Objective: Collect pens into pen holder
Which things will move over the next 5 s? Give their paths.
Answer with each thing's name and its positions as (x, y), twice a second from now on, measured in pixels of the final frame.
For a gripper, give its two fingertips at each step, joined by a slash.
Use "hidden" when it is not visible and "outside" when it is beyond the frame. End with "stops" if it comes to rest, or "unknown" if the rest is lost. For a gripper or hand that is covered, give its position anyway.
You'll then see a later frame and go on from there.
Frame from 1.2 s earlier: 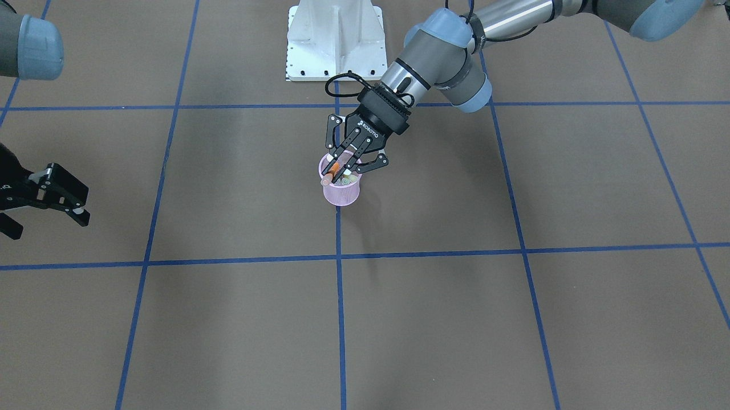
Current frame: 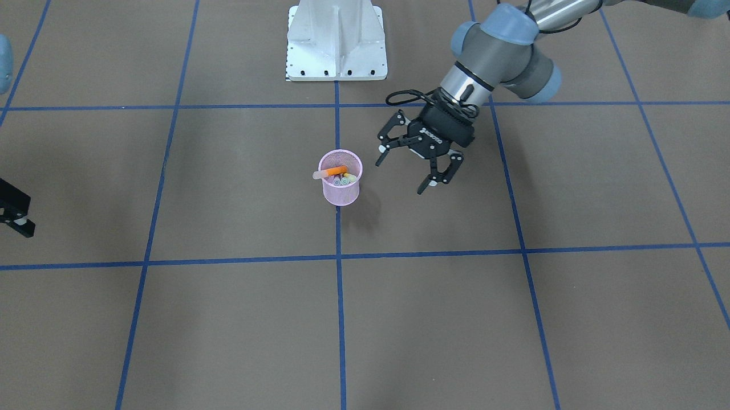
robot's left gripper: (419, 191)/(382, 165) (520, 186)/(477, 167) (643, 177)/(594, 159) outside/(727, 146) outside outside outside stops
robot's right gripper: (24, 236)/outside outside outside outside stops

